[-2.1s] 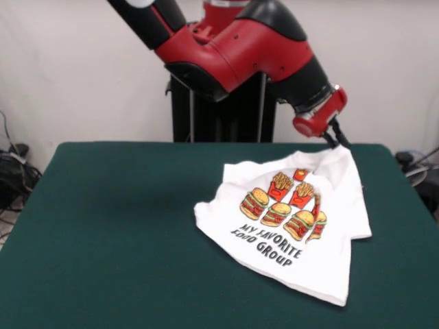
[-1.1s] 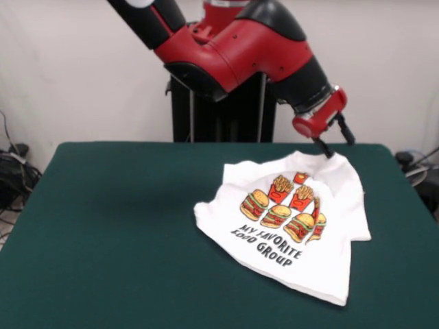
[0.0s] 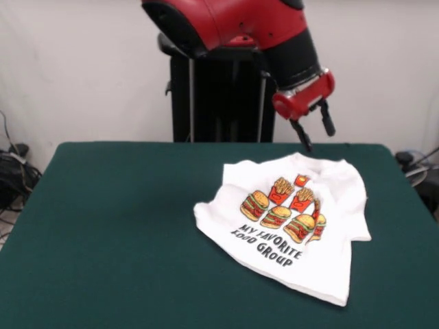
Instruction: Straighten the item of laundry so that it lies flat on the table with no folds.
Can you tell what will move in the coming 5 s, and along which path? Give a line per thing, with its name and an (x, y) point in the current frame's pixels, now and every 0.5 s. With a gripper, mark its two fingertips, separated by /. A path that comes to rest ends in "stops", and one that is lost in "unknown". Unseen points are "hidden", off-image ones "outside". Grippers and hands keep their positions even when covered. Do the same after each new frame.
gripper: (334, 132)/(319, 144) (332, 131)/(318, 143) (327, 134)/(313, 144) (313, 132)/(296, 140) (317, 144)/(297, 150) (373, 169)/(354, 178) (368, 185)/(348, 193) (337, 196)/(316, 203) (318, 210)/(297, 218) (325, 218)/(304, 227) (348, 216)/(327, 226)

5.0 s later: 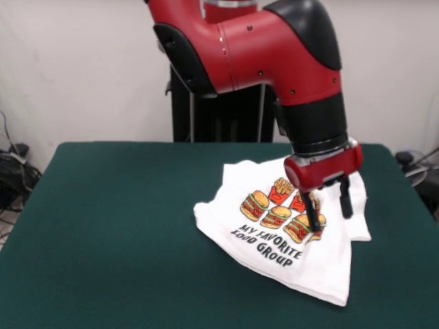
gripper: (348, 216)/(327, 226) (380, 210)/(360, 221) (393, 202)/(376, 213) (367, 192)/(351, 203) (351, 193)/(334, 203) (351, 197)/(335, 207) (359, 207)/(342, 217) (364, 212)/(347, 222) (364, 213)/(347, 223) (365, 219)/(349, 229) (370, 224)/(353, 234)

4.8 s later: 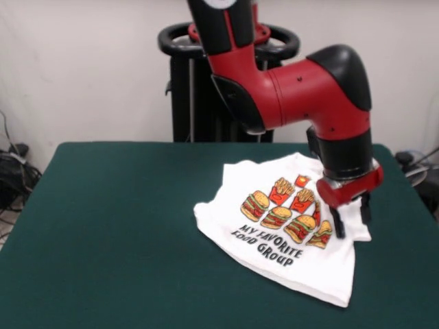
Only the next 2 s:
gripper: (368, 222)/(352, 233) (372, 225)/(355, 235) (380, 224)/(363, 234) (385, 223)/(368, 233) (384, 224)/(368, 234)

